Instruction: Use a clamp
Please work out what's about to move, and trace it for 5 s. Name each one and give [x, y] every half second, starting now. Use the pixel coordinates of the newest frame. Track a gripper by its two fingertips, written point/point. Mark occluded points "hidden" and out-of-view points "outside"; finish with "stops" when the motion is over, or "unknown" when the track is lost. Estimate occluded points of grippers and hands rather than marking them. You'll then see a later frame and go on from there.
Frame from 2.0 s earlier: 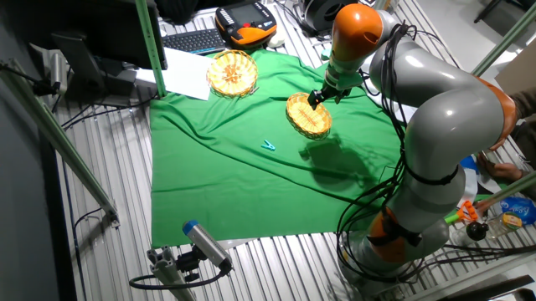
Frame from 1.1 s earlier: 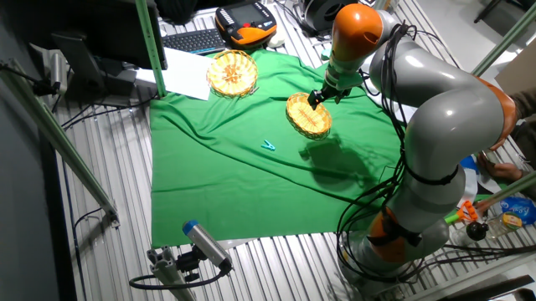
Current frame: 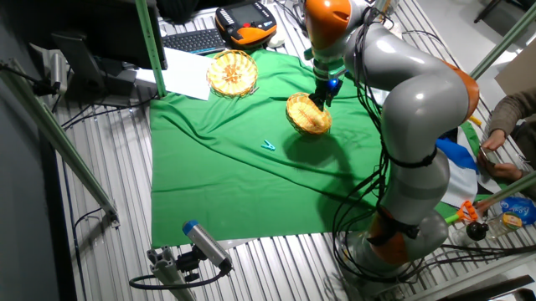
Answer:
gripper: [320, 110]/[327, 105] [323, 108]/[323, 108] [324, 108]/[324, 108] [323, 108]/[323, 108] [323, 108]/[323, 108] [323, 107]/[323, 107] [323, 108]/[323, 107] [308, 116]/[312, 113] [296, 125]/[302, 121] [285, 128]/[287, 126] [284, 127]/[284, 127]

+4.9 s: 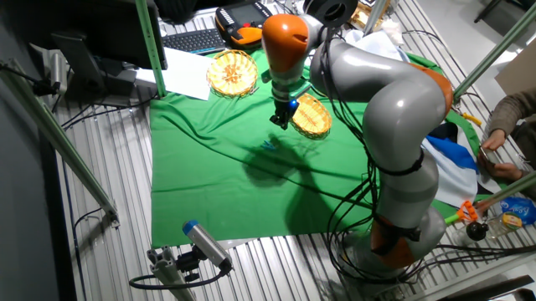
gripper: [284, 128]/[284, 128] [284, 127]/[284, 127] [282, 128]/[282, 127] [268, 132]/[272, 128] [263, 138]/[268, 134] [263, 141]/[268, 137] [263, 143]/[271, 136] [261, 145]/[270, 138] stops

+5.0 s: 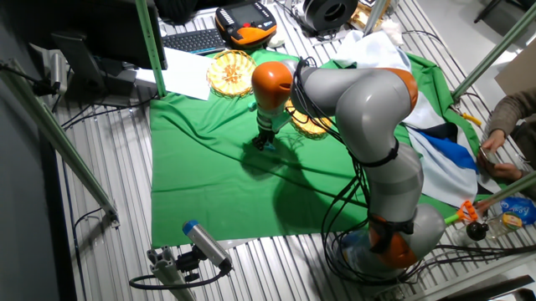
teal clothespin: [268, 145] [269, 146] [269, 145] [271, 138] [276, 127] stops
gripper: [261, 148]/[269, 141] [263, 146]/[268, 142] [264, 144]/[267, 142] [265, 138]/[268, 135] [270, 127]/[273, 125] [271, 122]/[274, 120] stops

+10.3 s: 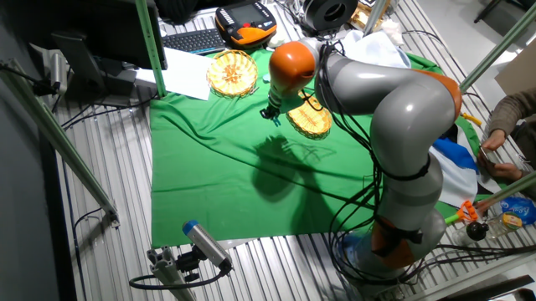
teal clothespin: [276, 120] [277, 118] [284, 105] [285, 104] [286, 102] [286, 103] stops
gripper: [271, 117]/[275, 116] [272, 117]/[275, 115] [277, 104]/[281, 102] [278, 98]/[282, 96] [280, 98]/[283, 96] stops

